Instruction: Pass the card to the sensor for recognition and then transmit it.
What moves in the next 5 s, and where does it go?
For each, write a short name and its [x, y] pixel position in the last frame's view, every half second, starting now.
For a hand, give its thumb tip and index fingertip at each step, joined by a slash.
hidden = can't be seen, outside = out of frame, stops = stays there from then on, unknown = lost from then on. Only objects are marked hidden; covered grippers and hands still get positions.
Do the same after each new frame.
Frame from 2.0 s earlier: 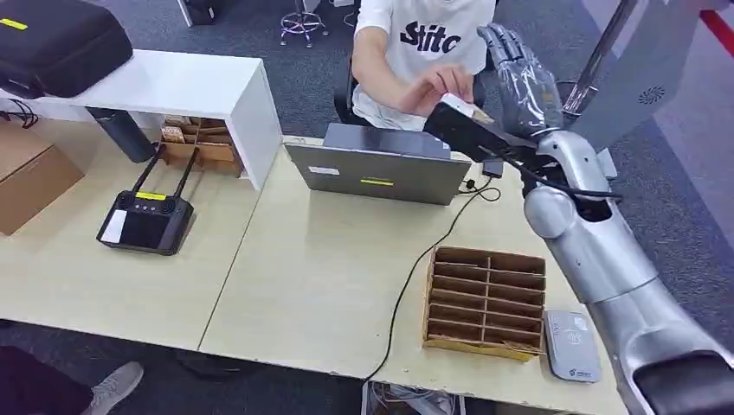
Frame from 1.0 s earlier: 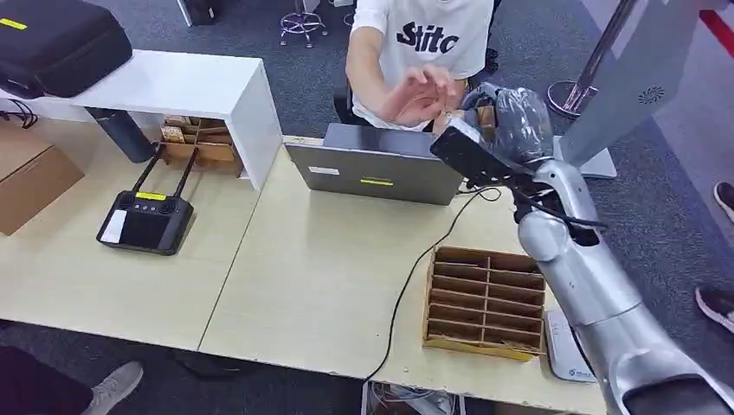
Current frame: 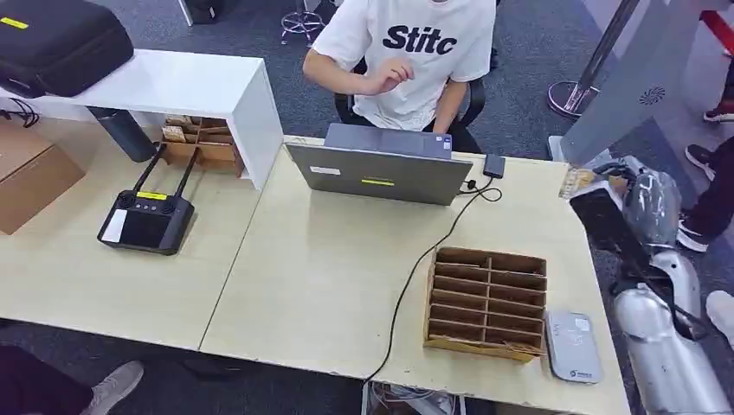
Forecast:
tan printed card: [578, 183] [590, 234] [602, 284] [601, 320] [587, 335] [587, 347] [596, 353] [606, 358] [610, 359] [612, 322] [607, 220]
right robot hand: [594, 183]/[592, 171] [606, 234]/[605, 222] [619, 285]/[617, 273] [619, 321]/[617, 309] [605, 335]/[604, 324] [603, 347]/[603, 335] [608, 350]/[607, 338] [613, 354]/[610, 340] [615, 354]/[611, 340] [627, 331]/[625, 319] [625, 224]/[624, 212]
human hand on the left: [398, 83]/[412, 77] [399, 94]/[410, 91] [401, 105]/[409, 106] [401, 112]/[408, 116] [400, 113]/[407, 118] [399, 114]/[405, 120] [397, 114]/[404, 120] [396, 114]/[402, 121] [395, 115]/[400, 122] [393, 108]/[401, 111] [436, 77]/[451, 75]

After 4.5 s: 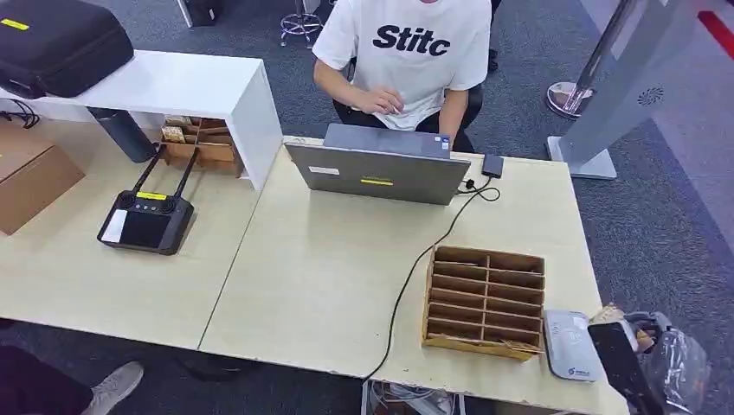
tan printed card: [612, 322] [607, 220] [560, 147] [515, 84] [487, 67] [478, 71] [473, 71] [417, 95] [325, 135] [288, 151] [285, 150]
right robot hand: [627, 331]/[625, 319] [625, 224]/[624, 212] [574, 144]/[573, 130] [527, 77]/[525, 60] [498, 63]/[494, 45] [491, 69]/[489, 53] [487, 71]/[484, 56] [533, 128]/[545, 97] [612, 223]/[650, 163] [617, 269]/[675, 196] [574, 281]/[646, 207]
human hand on the left: [393, 108]/[401, 111] [436, 77]/[451, 75] [458, 84]/[476, 79] [477, 86]/[496, 79] [480, 73]/[492, 65] [473, 76]/[484, 70] [467, 76]/[477, 70] [418, 94]/[421, 94] [341, 125]/[332, 133] [305, 140]/[293, 153] [297, 145]/[288, 159]

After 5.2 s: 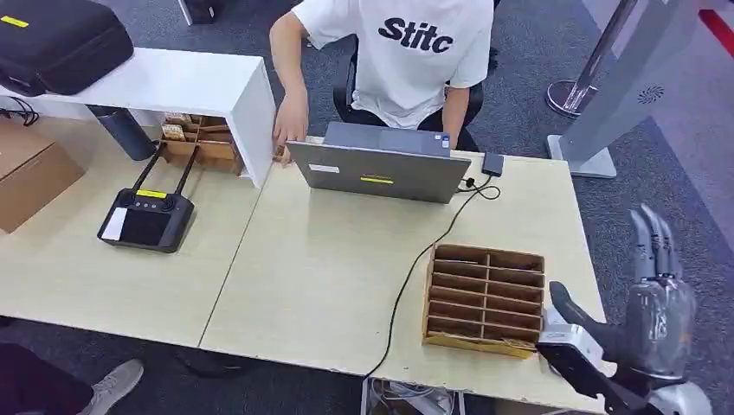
brown slotted organizer box: [484, 301] [484, 301] [484, 301] [484, 301] [484, 301] [484, 302] [482, 305] [477, 315] [477, 315] [477, 315] [476, 307]
right robot hand: [556, 285]/[634, 212] [523, 281]/[578, 208] [490, 276]/[522, 204] [487, 276]/[513, 207] [504, 280]/[535, 214] [515, 280]/[542, 225] [536, 273]/[535, 260] [538, 273]/[535, 261] [535, 271]/[542, 237] [532, 270]/[549, 212] [531, 270]/[556, 205]
human hand on the left: [294, 147]/[286, 162] [316, 137]/[309, 148] [338, 127]/[332, 135] [349, 123]/[343, 131] [352, 124]/[345, 132] [353, 125]/[346, 133] [353, 125]/[346, 133] [353, 126]/[346, 134] [354, 128]/[347, 136] stops
human hand on the right: outside outside outside outside outside outside outside outside outside [512, 189]/[513, 204] [506, 207]/[518, 225]

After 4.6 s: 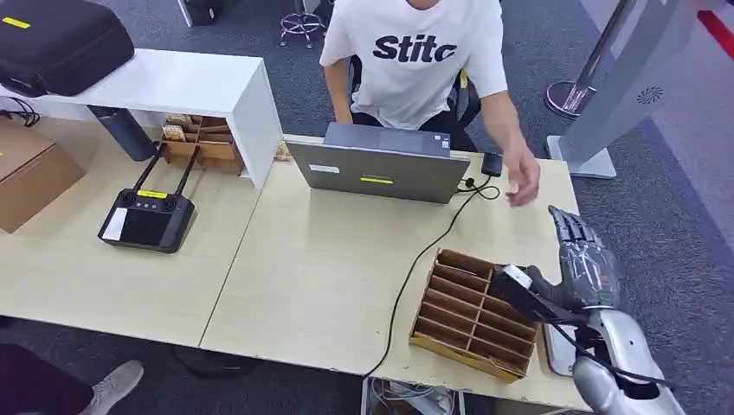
brown slotted organizer box: [477, 315] [475, 306] [474, 296] stops
tan printed card: hidden hidden [490, 251] [505, 265] stops
right robot hand: [531, 269]/[550, 207] [530, 271]/[557, 205] [530, 272]/[564, 202] [535, 271]/[573, 201] [536, 273]/[573, 201] [535, 272]/[572, 201] [532, 273]/[569, 201] [504, 286]/[530, 215] [494, 291]/[516, 221] [495, 291]/[518, 223] [497, 291]/[520, 225]
human hand on the right: [512, 189]/[513, 204] [505, 212]/[519, 230] [499, 234]/[525, 257] [526, 257]/[540, 263] [524, 225]/[535, 230] [492, 117]/[505, 117] [461, 149]/[475, 154] stops

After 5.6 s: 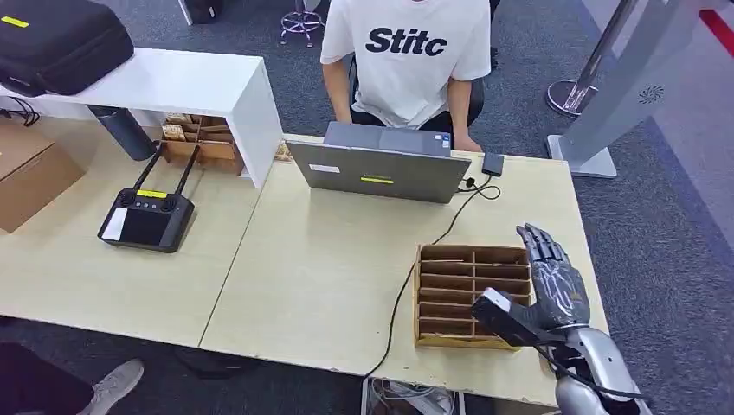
right robot hand: [497, 292]/[518, 228] [509, 275]/[507, 264] [507, 278]/[506, 261] [499, 290]/[502, 251] [493, 296]/[514, 232] [493, 296]/[514, 232] [493, 296]/[514, 232] [483, 286]/[505, 219] [478, 283]/[500, 217] [482, 284]/[505, 220] [492, 282]/[517, 223]
human hand on the right: [461, 149]/[475, 154] [461, 149]/[475, 154] [465, 139]/[479, 142] [489, 122]/[504, 121] [524, 248]/[539, 258] [534, 252]/[550, 264] [552, 166]/[570, 158] [493, 154]/[511, 154] [467, 149]/[485, 152] stops

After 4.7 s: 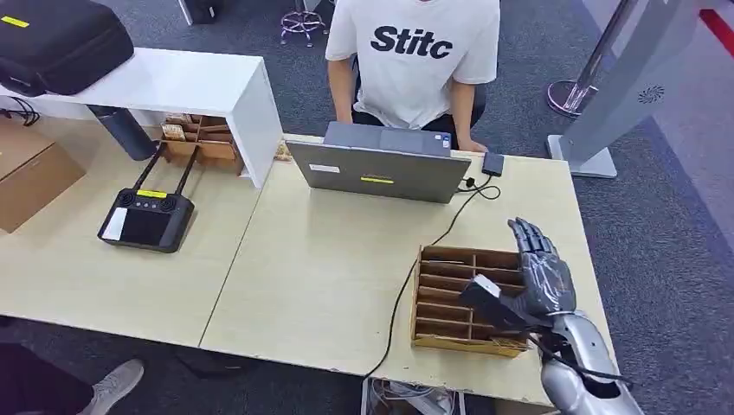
brown slotted organizer box: [471, 300] [471, 300] [468, 307] [465, 313] [464, 315] [462, 315] [467, 301] [478, 279] stops
tan printed card: [507, 271] [507, 271] [504, 273] [502, 276] [501, 279] [493, 279] [488, 262] [501, 242] [511, 243] [515, 244] [515, 248]
tan printed card: hidden hidden hidden [436, 337] [435, 335] [433, 335] [440, 323] [455, 301] [457, 296] stops
right robot hand: [484, 283]/[509, 221] [498, 282]/[523, 224] [513, 276]/[520, 246] [525, 271]/[517, 264] [525, 271]/[516, 264] [518, 269]/[512, 256] [515, 264]/[542, 222] [535, 267]/[599, 198] [562, 283]/[619, 213] [558, 319]/[598, 256] [548, 348]/[576, 283]
human hand on the right: [466, 149]/[483, 152] [466, 149]/[483, 152] [466, 149]/[483, 152] [469, 160]/[487, 165] [486, 218]/[505, 230] [489, 258]/[513, 269] [483, 254]/[517, 260] [500, 237]/[531, 248] [526, 241]/[535, 255] [538, 229]/[544, 239] [494, 223]/[518, 231]

